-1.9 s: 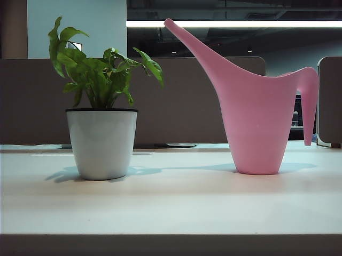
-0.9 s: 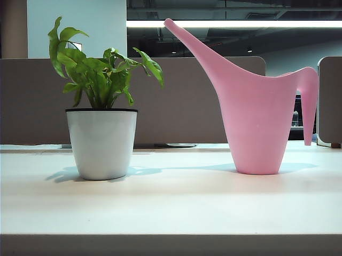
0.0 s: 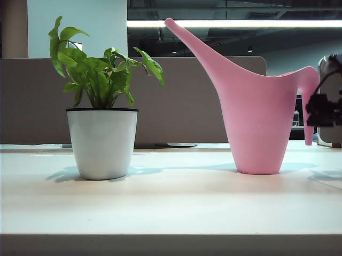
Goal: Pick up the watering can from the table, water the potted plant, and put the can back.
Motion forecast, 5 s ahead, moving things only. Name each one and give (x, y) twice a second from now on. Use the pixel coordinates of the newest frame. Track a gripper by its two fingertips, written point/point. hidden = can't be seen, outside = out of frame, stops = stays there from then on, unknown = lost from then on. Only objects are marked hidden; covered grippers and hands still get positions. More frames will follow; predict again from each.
pink watering can: (254, 104) (254, 104) (257, 104) (259, 87) (254, 71) (242, 74) (239, 75) (240, 65) (242, 64) (242, 62) (242, 58)
robot's right gripper: (312, 122)/(340, 122) (295, 115)/(319, 116) (303, 110)/(314, 110) (305, 96)/(315, 96) (292, 52)/(302, 49) (269, 49)/(277, 43) (266, 42)/(274, 35) (268, 29)/(276, 21) (269, 28)/(276, 20) (270, 22)/(277, 14) (271, 24)/(279, 17)

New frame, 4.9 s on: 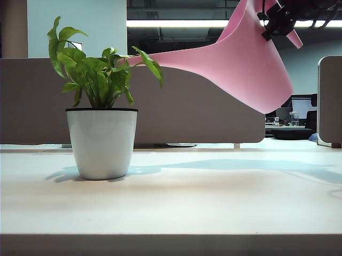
pink watering can: (242, 57) (244, 62) (259, 52) (254, 70) (249, 90) (248, 102) (246, 103) stops
robot's right gripper: (271, 22)/(279, 15) (279, 36)/(288, 31) (310, 49)/(321, 48) (293, 70)/(303, 71) (294, 101)/(304, 102) (294, 108)/(304, 109) (290, 110)/(301, 111) (290, 114)/(304, 116) (301, 92)/(318, 94) (330, 43)/outside outside

